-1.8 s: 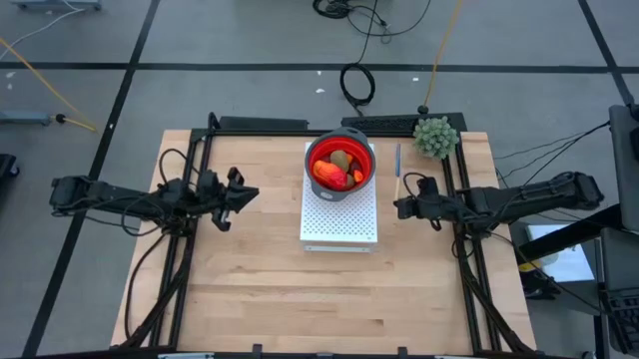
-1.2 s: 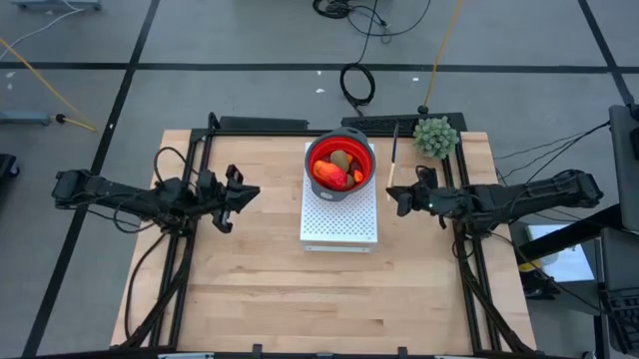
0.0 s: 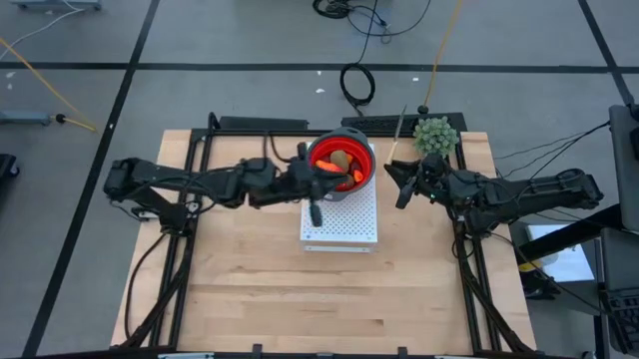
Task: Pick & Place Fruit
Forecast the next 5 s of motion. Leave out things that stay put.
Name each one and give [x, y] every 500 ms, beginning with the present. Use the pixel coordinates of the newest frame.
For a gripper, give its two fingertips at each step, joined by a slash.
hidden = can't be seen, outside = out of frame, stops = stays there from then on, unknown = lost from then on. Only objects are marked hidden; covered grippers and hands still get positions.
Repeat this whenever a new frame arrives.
knife with pale yellow handle: [395, 140] [394, 143] [392, 147] [390, 151] [382, 157] [377, 162] [377, 165] [378, 170] [378, 175] [372, 173] [369, 183]
robot's left gripper: [347, 173]/[347, 175] [371, 157]/[375, 173] [375, 150]/[381, 169] [378, 155]/[381, 174] [379, 159]/[380, 178] [379, 170]/[377, 190] [379, 175]/[376, 194] [378, 183]/[377, 189] [376, 190]/[375, 193] [372, 181]/[372, 185] [362, 195]/[361, 198]
robot's right gripper: [386, 165]/[388, 162] [384, 165]/[386, 162] [383, 166]/[386, 162] [380, 175]/[381, 171] [371, 181]/[373, 177] [368, 187]/[369, 183] [368, 191]/[368, 187] [368, 193]/[368, 188] [368, 201]/[368, 193] [380, 205]/[380, 196] [398, 198]/[398, 198]

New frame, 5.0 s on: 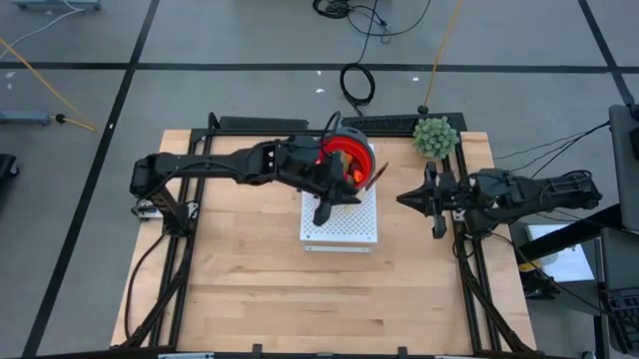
knife with pale yellow handle: [369, 183] [358, 205] [349, 213] [344, 217] stops
robot's left gripper: [362, 195]/[361, 198] [346, 213]/[346, 217] [332, 223]/[332, 228] [332, 219]/[332, 223] [329, 220]/[329, 224] [333, 224]/[332, 228] [328, 220]/[328, 225] stops

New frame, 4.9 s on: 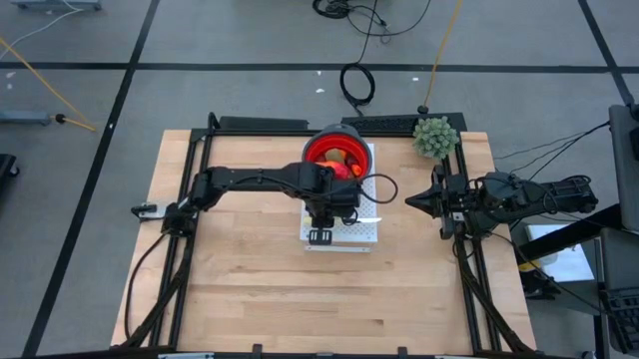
robot's left gripper: [328, 218]/[328, 223] [327, 219]/[327, 223] [327, 220]/[327, 225] [328, 218]/[327, 226] [328, 216]/[326, 226] [331, 219]/[328, 229] [340, 219]/[337, 228] [341, 220]/[338, 229] [340, 216]/[338, 224] [336, 219]/[335, 227] [336, 221]/[335, 227]

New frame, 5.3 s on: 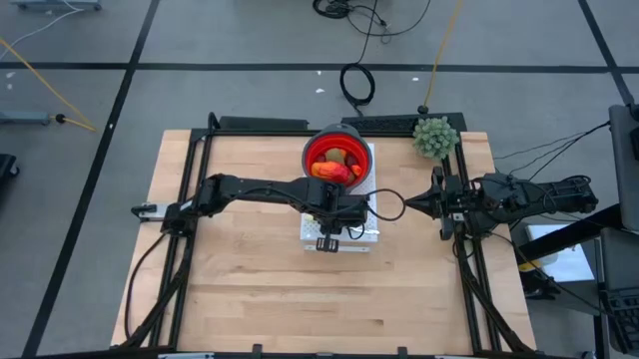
robot's left gripper: [335, 220]/[335, 225] [331, 219]/[331, 224] [328, 220]/[329, 224] [329, 217]/[329, 226] [329, 218]/[329, 230] [329, 213]/[330, 225] [318, 171]/[322, 184] [298, 130]/[301, 136] [295, 121]/[295, 121] [303, 127]/[303, 127] [305, 146]/[305, 146]

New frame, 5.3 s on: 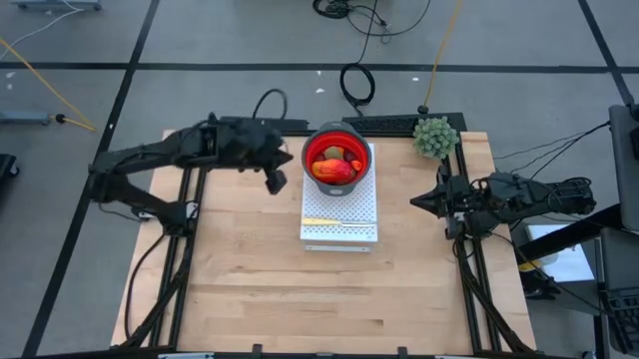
robot's left gripper: [294, 155]/[294, 155] [282, 176]/[282, 176] [267, 189]/[267, 189] [263, 197]/[263, 197] [256, 194]/[256, 195] [257, 198]/[257, 198] [258, 203]/[258, 203] [251, 199]/[251, 199] stops

